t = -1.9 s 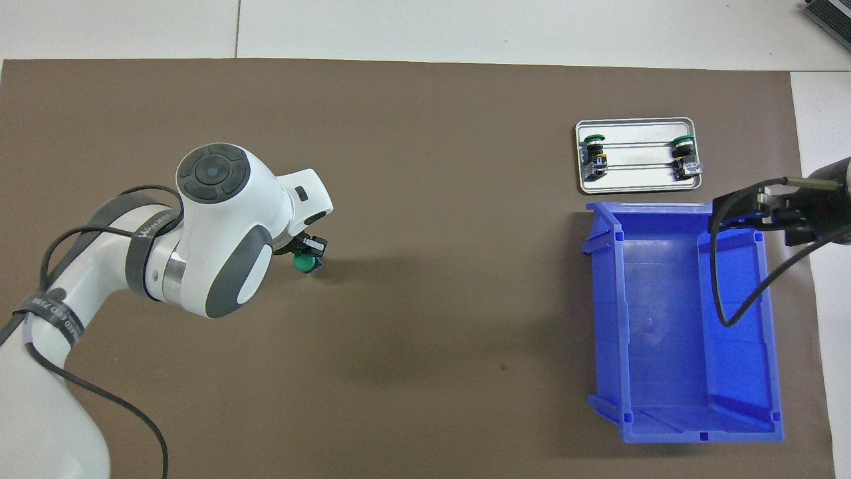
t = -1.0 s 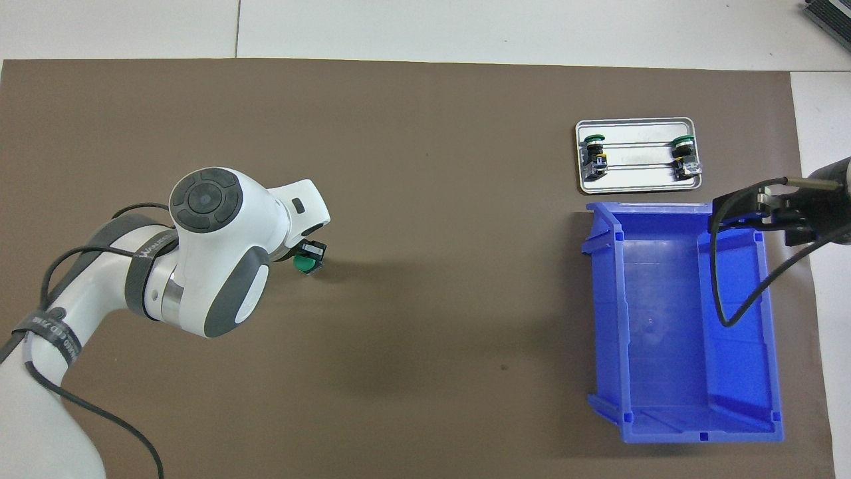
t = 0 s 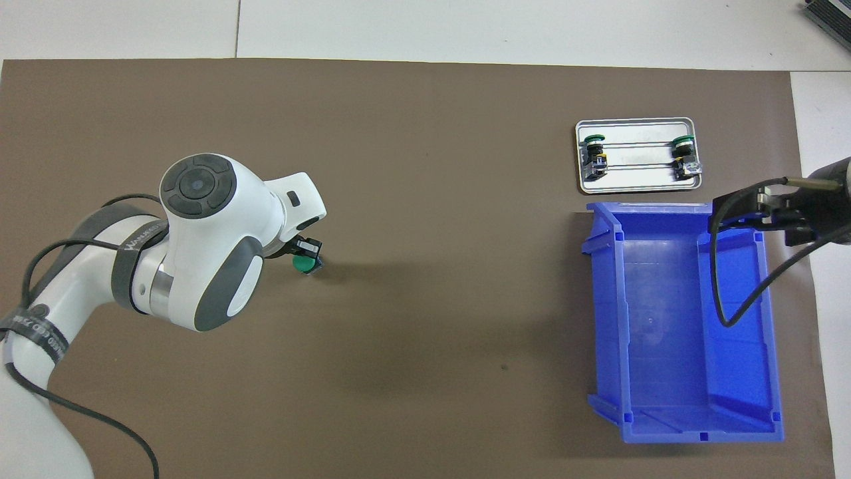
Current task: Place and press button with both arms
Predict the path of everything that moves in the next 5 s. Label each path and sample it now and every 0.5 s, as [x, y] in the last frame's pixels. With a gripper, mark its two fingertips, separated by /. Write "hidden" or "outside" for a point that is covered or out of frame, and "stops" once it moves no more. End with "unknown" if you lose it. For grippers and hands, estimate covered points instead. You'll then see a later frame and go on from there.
robot's left gripper: [294, 246]/[293, 246] [246, 238]/[242, 238] [156, 266]/[104, 263] [127, 263]/[69, 262] [139, 250]/[84, 251] [138, 254]/[85, 258] [143, 255]/[81, 260] [145, 255]/[79, 259] [142, 256]/[74, 259] [135, 256]/[67, 259] [175, 257]/[107, 254]
robot's right gripper: [786, 237]/[713, 225] [786, 237]/[713, 225] [786, 237]/[713, 225] [786, 237]/[713, 225] [785, 237]/[712, 226] [706, 234]/[635, 231] [480, 252]/[420, 242] [356, 283]/[310, 260] [329, 262]/[286, 236] [327, 267]/[290, 245] [322, 264]/[302, 252]

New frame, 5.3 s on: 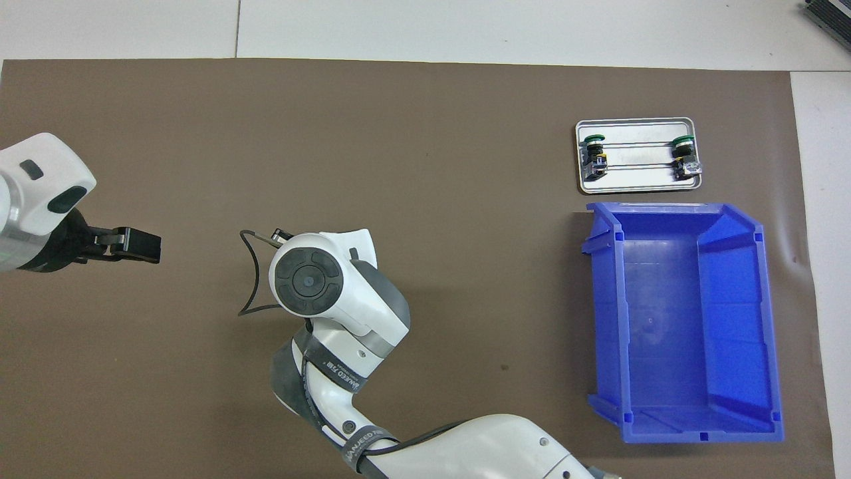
green push button: hidden hidden [561, 188] [677, 227] [664, 270] [650, 278] stops
robot's right gripper: [323, 259]/[305, 248] [396, 200]/[374, 189] [581, 172]/[558, 167] [702, 230]/[683, 231] [672, 262]/[654, 266] [659, 272]/[642, 276] [666, 270]/[648, 275] [688, 258]/[646, 266] [720, 224]/[666, 226] [774, 220]/[706, 214] outside/[776, 228]

